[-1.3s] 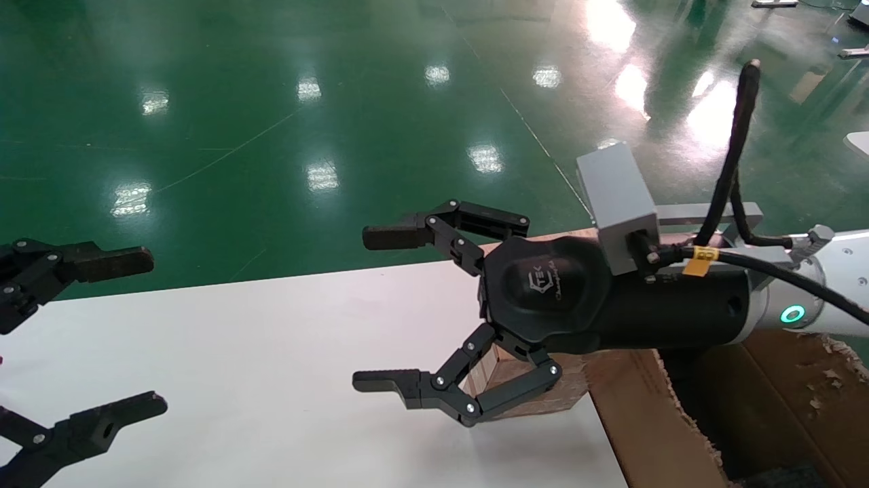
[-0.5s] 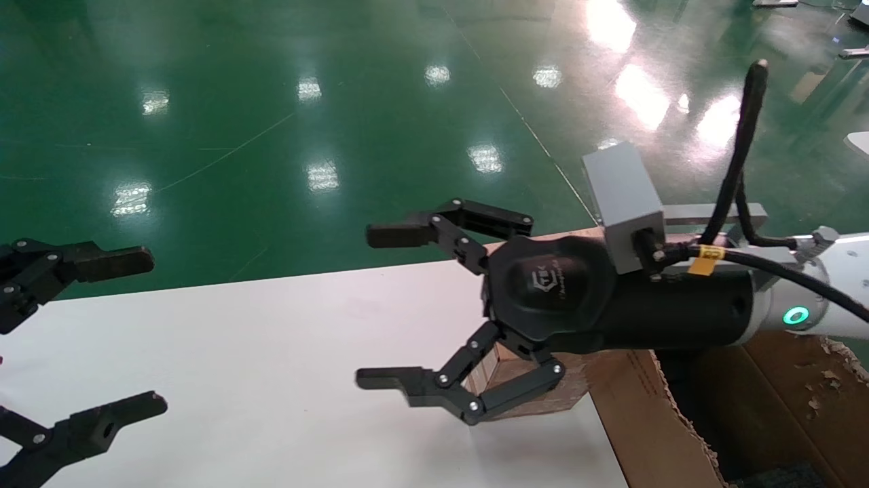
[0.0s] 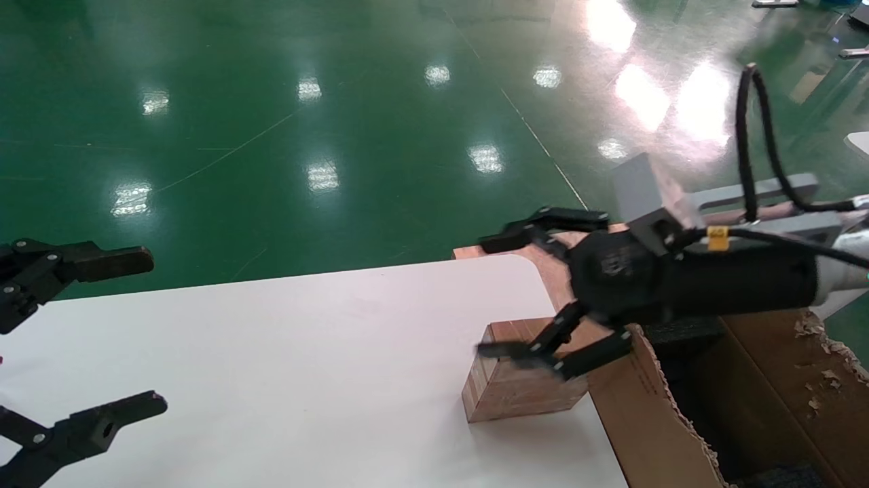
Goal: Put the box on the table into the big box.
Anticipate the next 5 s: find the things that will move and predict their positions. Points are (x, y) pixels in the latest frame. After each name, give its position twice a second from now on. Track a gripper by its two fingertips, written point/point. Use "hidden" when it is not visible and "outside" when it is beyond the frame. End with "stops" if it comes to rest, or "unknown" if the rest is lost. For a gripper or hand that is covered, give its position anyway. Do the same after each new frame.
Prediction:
robot's left gripper: (68, 397)/(61, 269) (68, 397)/(61, 269) (68, 397)/(61, 269) (76, 387)/(69, 274) (92, 359)/(86, 290) (99, 332)/(97, 310) (99, 324)/(99, 318) (99, 324)/(99, 318) (99, 330)/(97, 311) (93, 356)/(88, 291) (77, 385)/(70, 274)
robot's right gripper: (480, 338)/(481, 257) (547, 316)/(553, 249) (536, 326)/(541, 261) (538, 354)/(541, 292) (558, 368)/(558, 308) (561, 368)/(560, 309) (565, 377)/(563, 318) (570, 378)/(568, 319) (570, 377)/(568, 320) (566, 373)/(564, 326) (559, 358)/(559, 331)

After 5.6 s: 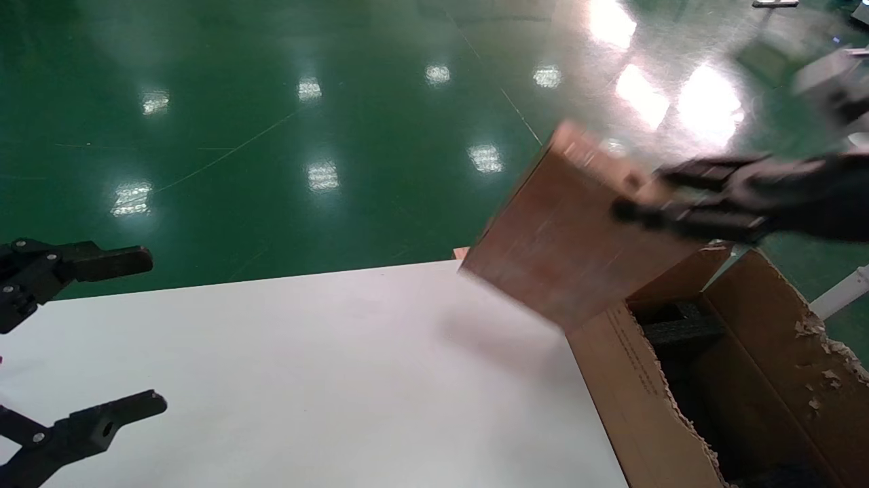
small brown cardboard box with a hole: (581, 228) (700, 258) (807, 290) (798, 320) (817, 347) (812, 354) (803, 367) (798, 381) (794, 384) (785, 363) (785, 368)
robot's right gripper: (629, 206)/(637, 188) (847, 172)/outside (865, 269)/outside (860, 309)/outside outside (868, 342)/outside (857, 355)/outside (847, 370)/outside (839, 367)/(861, 364) (816, 342)/(837, 339) (813, 348)/(833, 344)

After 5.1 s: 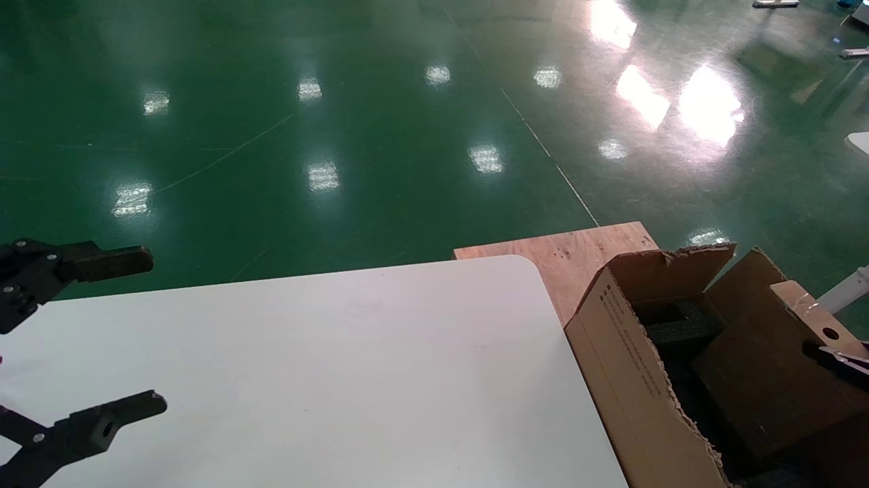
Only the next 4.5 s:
small brown cardboard box with a hole: (785, 370) (782, 388) (779, 393) (767, 392) (736, 426) stops
robot's right gripper: (811, 351)/(832, 347) (805, 367)/(825, 363) (803, 376)/(824, 372) (804, 378)/(828, 374) (789, 367)/(826, 359) (712, 296)/(753, 269) (675, 259)/(716, 222) (662, 246)/(700, 204) (581, 236)/(606, 181) (470, 269)/(484, 200)

